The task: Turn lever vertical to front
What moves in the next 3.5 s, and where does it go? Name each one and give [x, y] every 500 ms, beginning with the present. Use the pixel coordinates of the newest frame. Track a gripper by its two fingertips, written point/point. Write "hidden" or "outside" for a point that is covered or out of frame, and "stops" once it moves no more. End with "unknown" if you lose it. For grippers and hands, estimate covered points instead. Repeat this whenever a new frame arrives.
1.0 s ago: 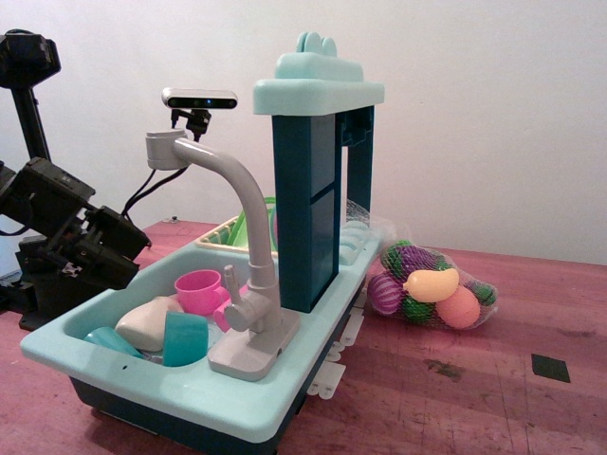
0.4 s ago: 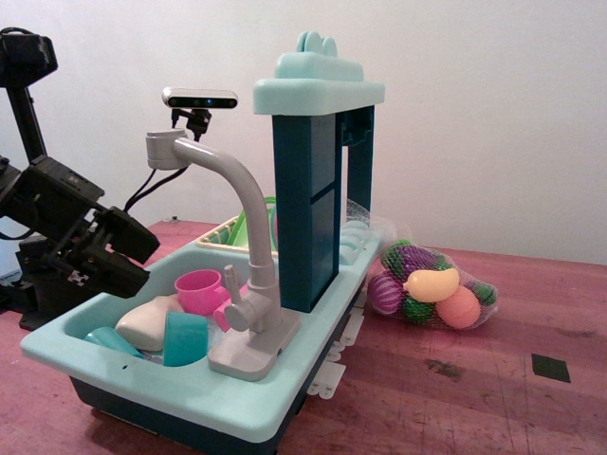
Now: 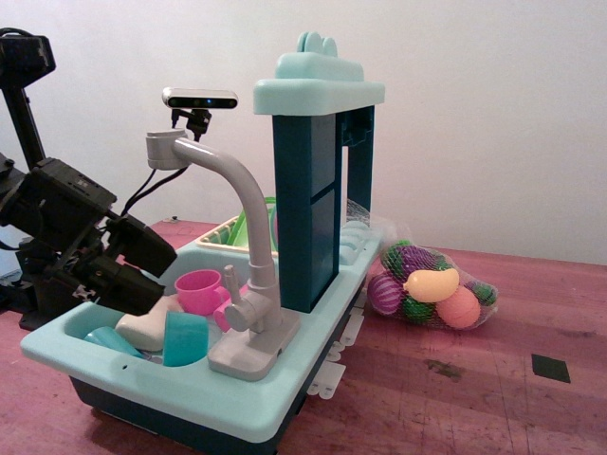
gray faucet lever: [235, 300] [235, 300] [235, 300] [232, 303] [229, 306] [225, 310] stops
black robot gripper: [159, 295]/[174, 258] [212, 307]/[220, 267] [264, 318]/[267, 277] [253, 319]/[256, 280] [243, 319]/[245, 283] [159, 305]/[167, 270] [113, 259]/[124, 231] [113, 260]/[124, 232]

